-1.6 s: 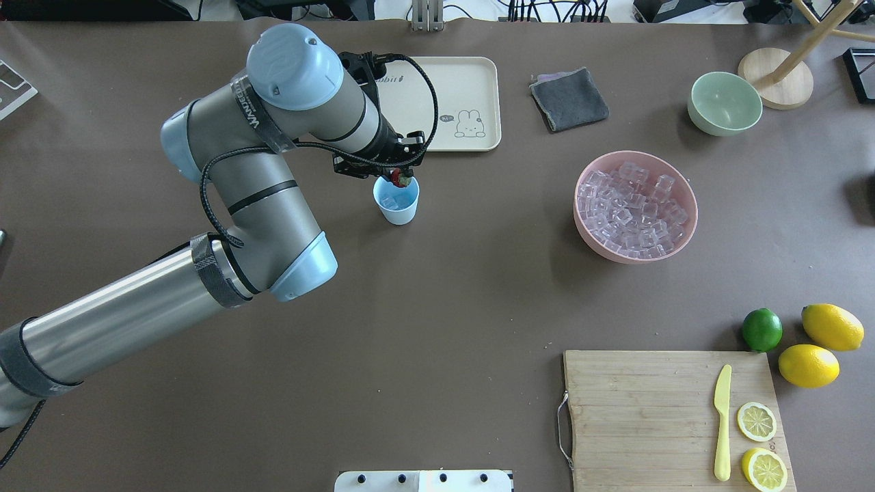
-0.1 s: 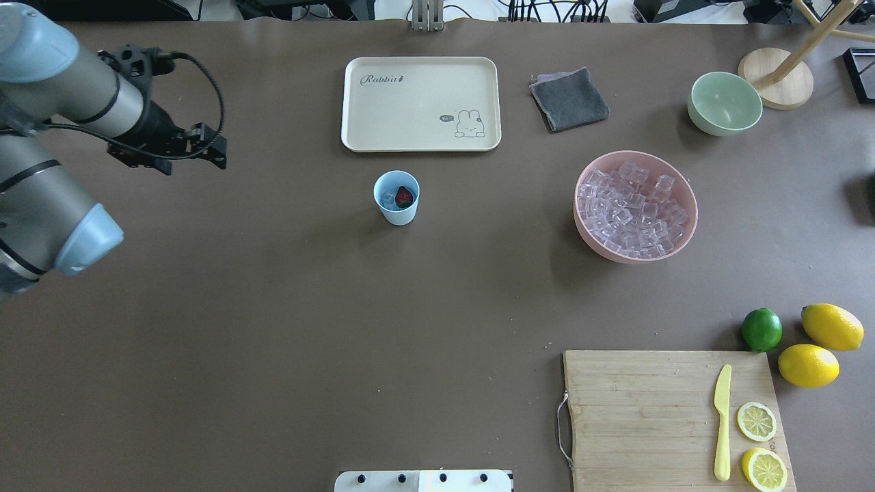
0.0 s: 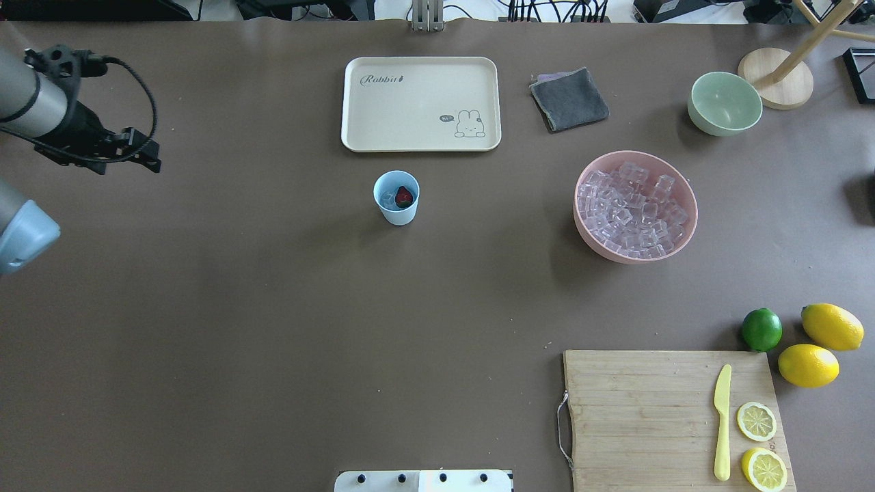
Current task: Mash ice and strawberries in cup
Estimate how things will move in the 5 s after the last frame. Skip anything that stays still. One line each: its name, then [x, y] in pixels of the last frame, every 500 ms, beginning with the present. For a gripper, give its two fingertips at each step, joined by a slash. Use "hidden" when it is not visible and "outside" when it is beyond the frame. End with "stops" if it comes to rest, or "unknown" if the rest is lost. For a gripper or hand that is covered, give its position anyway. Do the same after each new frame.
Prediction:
steel muddler with black tip: hidden hidden hidden hidden hidden hidden hidden [6, 250] [64, 144] [146, 70] [271, 78]
robot's left gripper: [107, 173]/[158, 172] outside/[18, 224] outside outside outside/[7, 267] outside/[6, 272] outside/[2, 274] [12, 241]/[25, 244] [73, 129]/[87, 131] [151, 60]/[166, 61] [264, 61]/[282, 61]

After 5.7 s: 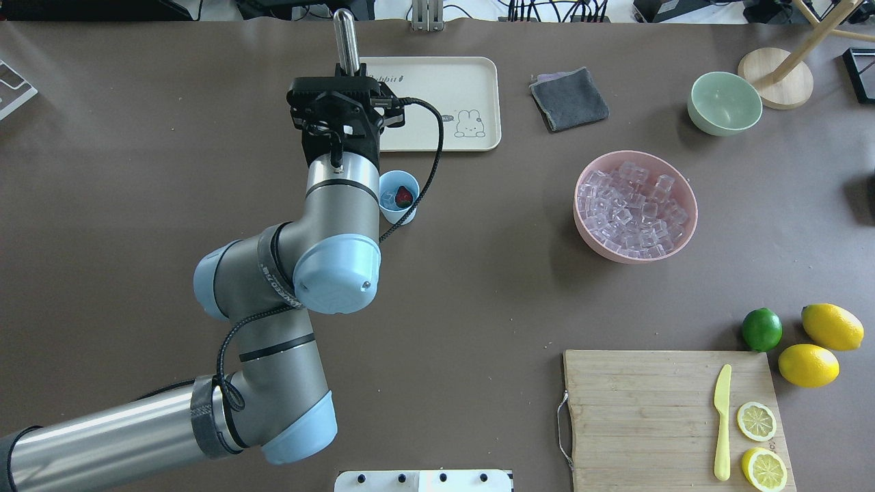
steel muddler with black tip: [351, 81] [369, 124] [378, 138] [379, 146] [383, 149] [396, 130] [394, 132] [389, 145] [368, 125] [341, 89] [260, 104]
robot's left gripper: [343, 71]/[363, 71] [360, 113]/[379, 113] [370, 123]/[387, 122] [371, 129]/[388, 128] [373, 143]/[390, 142] [387, 118]/[405, 117] [385, 116]/[403, 115] [377, 131]/[394, 130] [380, 136]/[397, 135] [364, 81]/[383, 79] [246, 68]/[264, 66]

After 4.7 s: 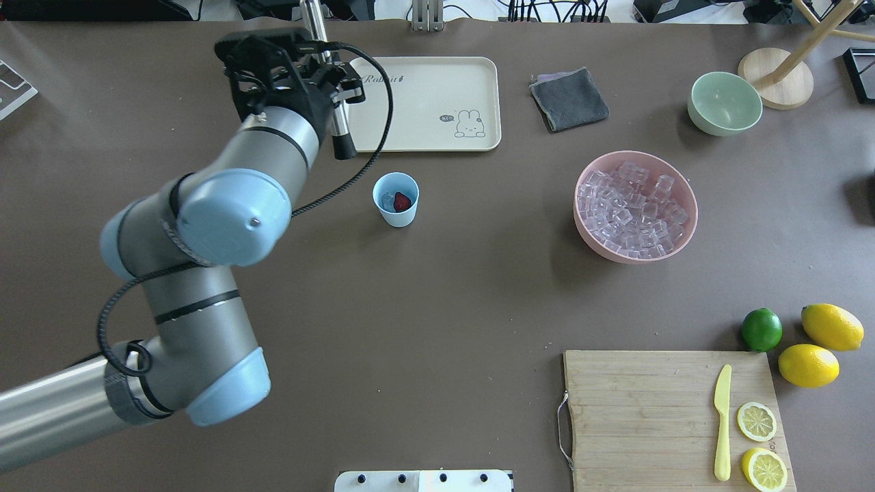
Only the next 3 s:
steel muddler with black tip: [328, 72] [198, 132] [78, 191] [71, 226] [74, 242] stops
robot's left gripper: [315, 63]/[334, 61] [183, 87]/[200, 86] [84, 176]/[100, 178] [71, 216]/[86, 218] [57, 220]/[92, 225] outside/[45, 172] outside

